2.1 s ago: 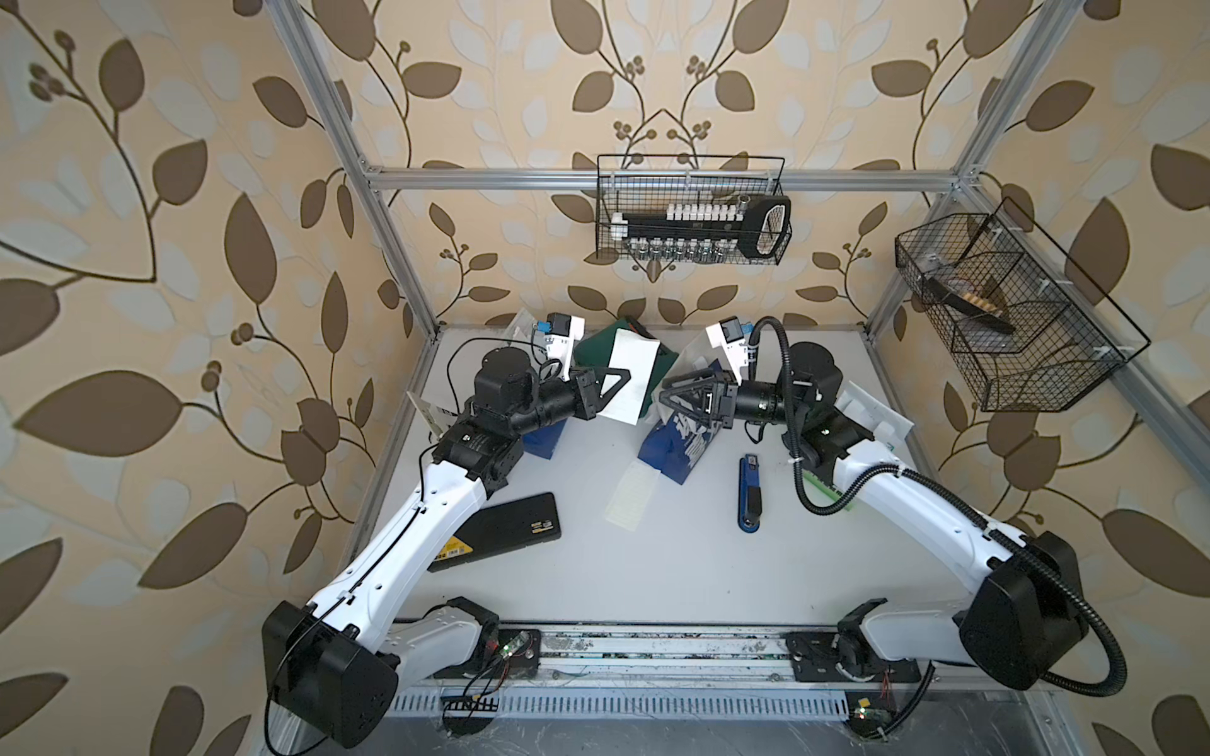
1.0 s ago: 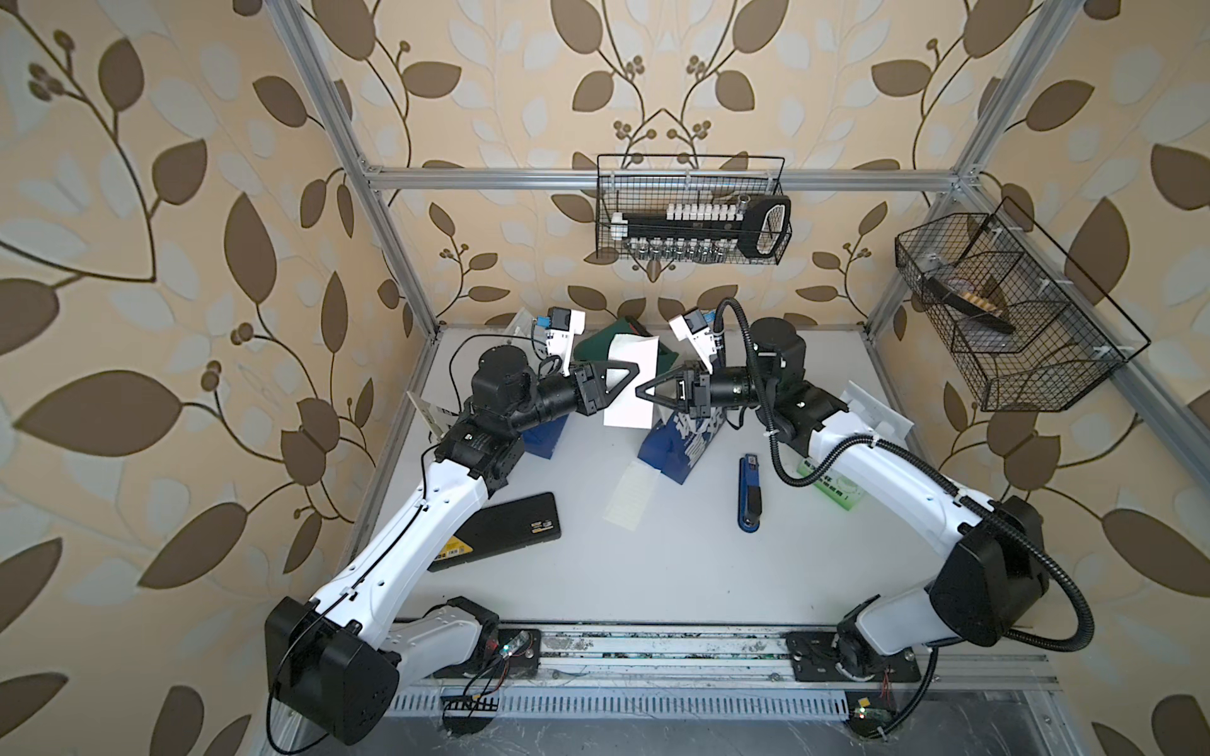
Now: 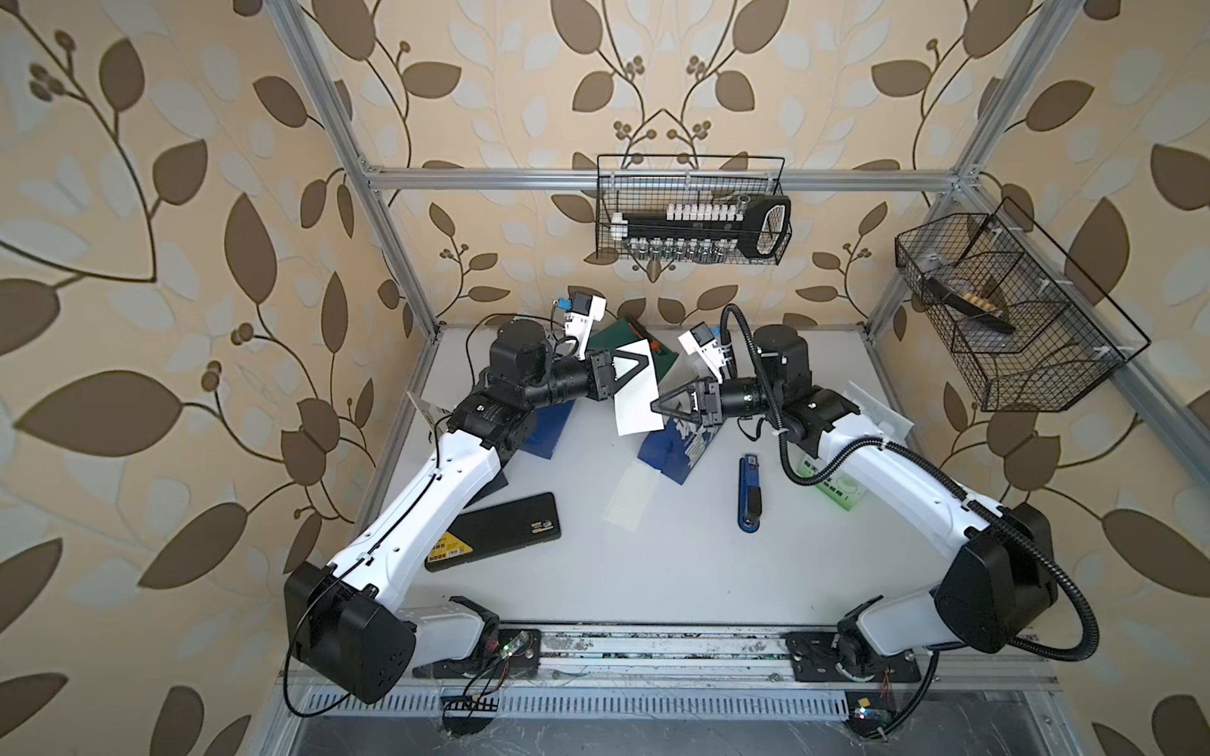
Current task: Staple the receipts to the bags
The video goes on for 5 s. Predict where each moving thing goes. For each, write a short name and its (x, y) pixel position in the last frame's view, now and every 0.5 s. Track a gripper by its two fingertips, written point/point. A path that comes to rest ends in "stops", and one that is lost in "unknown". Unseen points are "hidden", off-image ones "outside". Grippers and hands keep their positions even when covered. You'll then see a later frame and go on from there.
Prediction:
white paper receipt: (637, 387) (645, 389) (692, 376) (724, 386) (719, 386) (699, 402) (686, 427) (683, 429) stops
blue and white printed bag: (684, 414) (684, 414) (684, 414) (684, 412) (679, 422) (671, 440) stops
pale yellow receipt: (631, 493) (631, 493) (631, 493) (631, 493) (624, 499) (611, 515) (603, 529) stops
robot's left gripper: (646, 360)/(646, 360) (646, 356)/(646, 356) (637, 366)/(655, 368) (664, 380)/(684, 386) (669, 381)/(670, 381) (661, 413)/(662, 413) (645, 396)/(658, 406) (647, 404)/(659, 411) (647, 403)/(657, 409) (639, 398)/(652, 404) (641, 395)/(653, 401)
robot's right gripper: (652, 406)/(652, 406) (651, 394)/(651, 394) (699, 383)/(699, 383) (730, 390)/(730, 390) (734, 382)/(734, 381) (702, 399)/(703, 399) (692, 435)/(692, 435) (690, 430)/(690, 430) stops

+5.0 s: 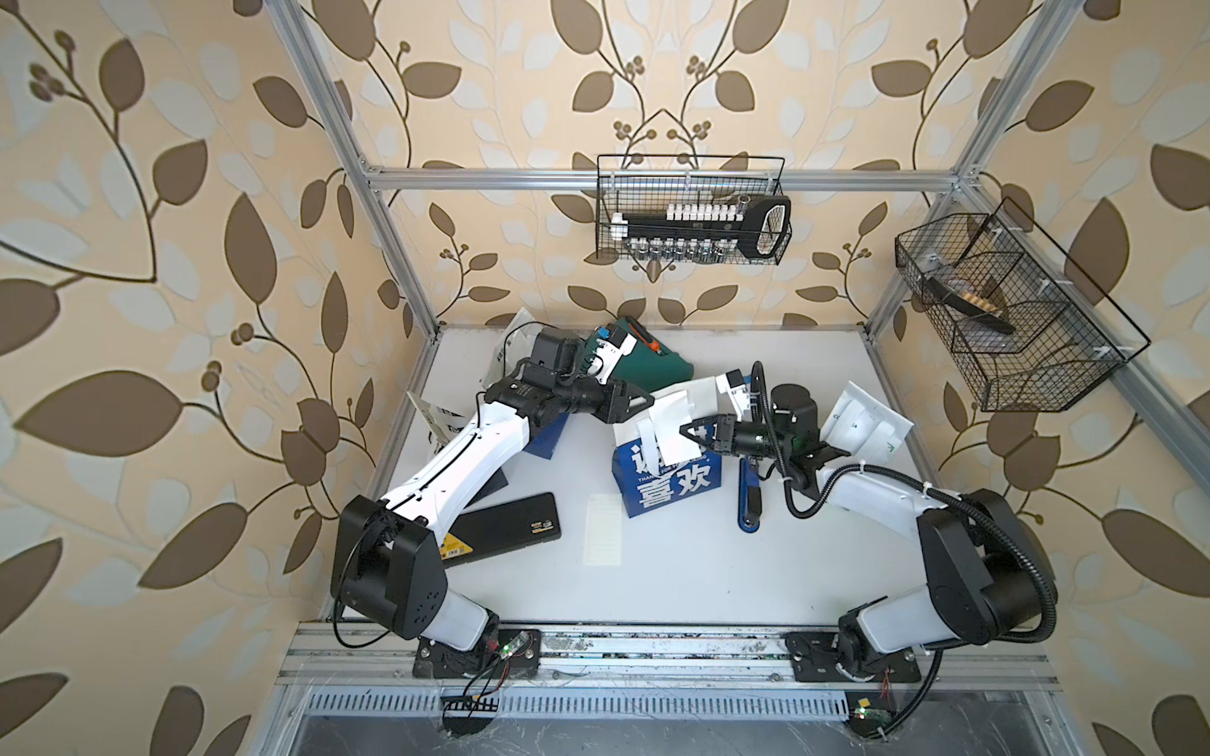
blue stapler: (749, 491) (749, 491) (749, 491) (749, 491) (748, 491) (748, 463) (762, 363) (672, 330) (656, 342) stops
robot's right gripper: (681, 429)/(681, 430) (679, 425)/(679, 425) (677, 425)/(677, 425) (719, 408)/(736, 410) (738, 487)/(763, 492) (742, 494)/(753, 496) (757, 368)/(769, 370) (666, 333)/(677, 333) (652, 348)/(663, 346) stops

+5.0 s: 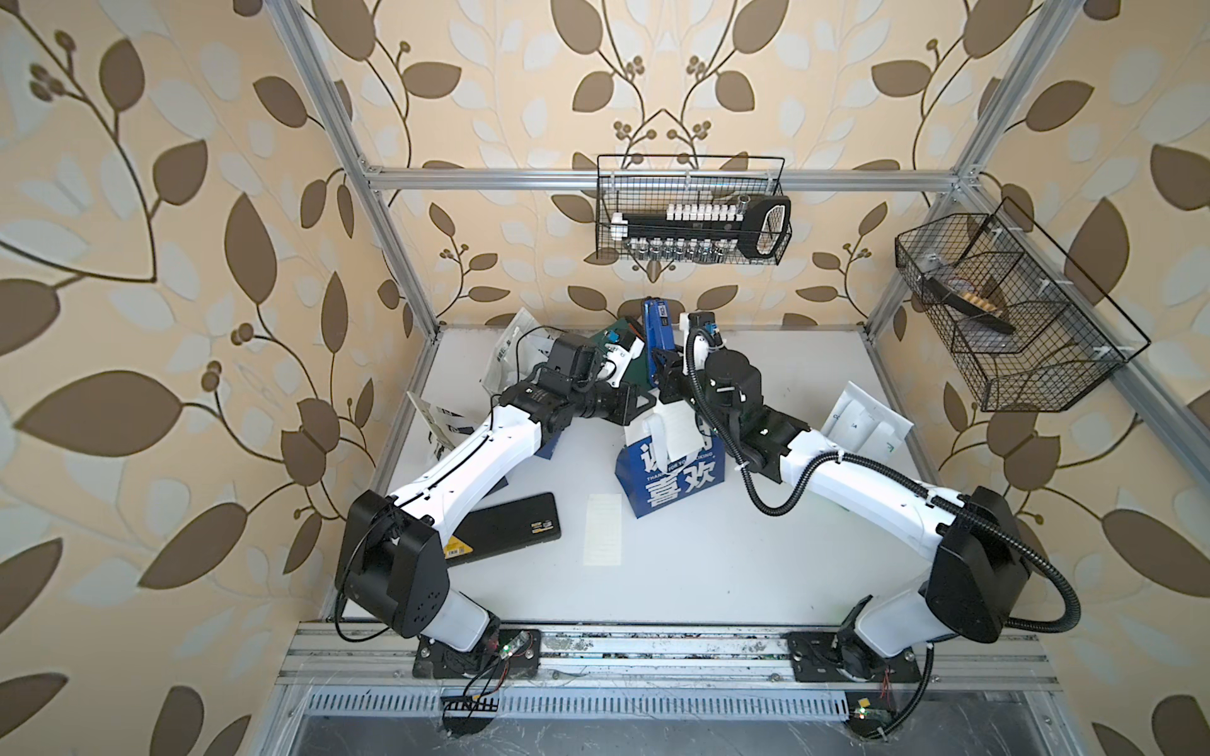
blue stapler: (660, 346) (663, 362) (668, 386) (674, 406) (683, 418) (684, 421) (682, 427) (678, 432) (667, 437) (673, 424) (681, 412)
robot's left gripper: (653, 401)/(655, 402) (654, 401)/(655, 402) (659, 403)/(660, 403) (658, 407)/(659, 407) (664, 417)/(665, 418) (667, 422)/(668, 424) (667, 425)/(667, 427) (666, 425)/(666, 426) (662, 425)/(662, 426) (669, 414)/(670, 416) (671, 412)/(671, 413)
robot's right gripper: (655, 350)/(666, 348) (656, 360)/(668, 357) (662, 381)/(674, 377) (669, 384)/(697, 368) (722, 351)/(729, 325) (685, 422)/(679, 391) (675, 436)/(670, 405) (673, 452)/(669, 425) (670, 438)/(669, 430) (677, 421)/(680, 403) (699, 379)/(711, 357)

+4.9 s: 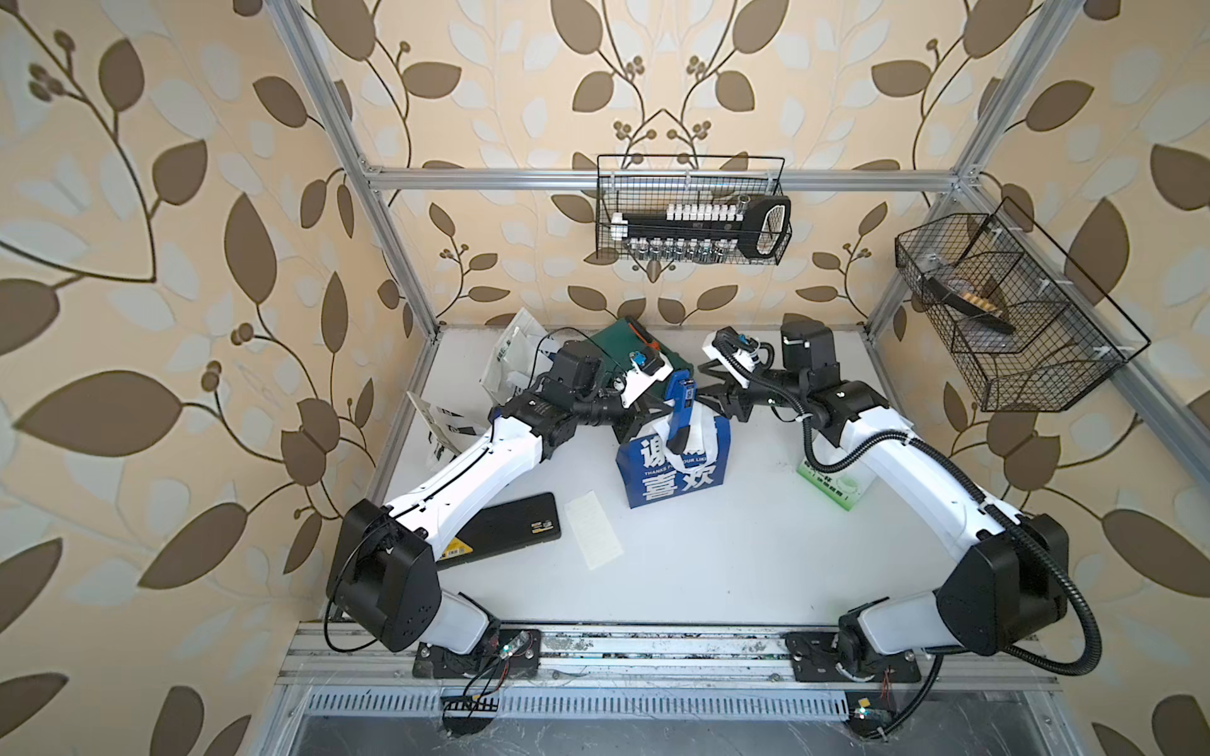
white paper receipt: (679, 427) (683, 427) (683, 422) (686, 417) (689, 415) (666, 410) (633, 397) stops
blue and white printed bag: (673, 448) (677, 448) (678, 445) (680, 442) (681, 440) (662, 434) (630, 420) stops
blue stapler: (681, 412) (683, 412) (681, 407) (695, 389) (732, 359) (771, 359) (763, 419) (746, 444) (729, 467) (722, 476) (722, 476)
robot's left gripper: (671, 409)/(671, 410) (673, 408)/(674, 409) (674, 404)/(675, 405) (673, 402)/(674, 403) (674, 403)/(675, 404) (640, 392)/(642, 393) (581, 361)/(622, 388) (564, 330)/(612, 353) (547, 338)/(598, 353) (527, 338)/(580, 343) (463, 409)/(514, 397)
robot's right gripper: (689, 392)/(699, 371) (694, 400)/(708, 374) (673, 401)/(696, 387) (691, 377)/(699, 373) (743, 339)/(750, 339) (780, 342)/(788, 344) (767, 407)/(776, 410) (751, 431)/(760, 434) (726, 452)/(734, 454) (707, 435)/(731, 438) (764, 416)/(813, 416)

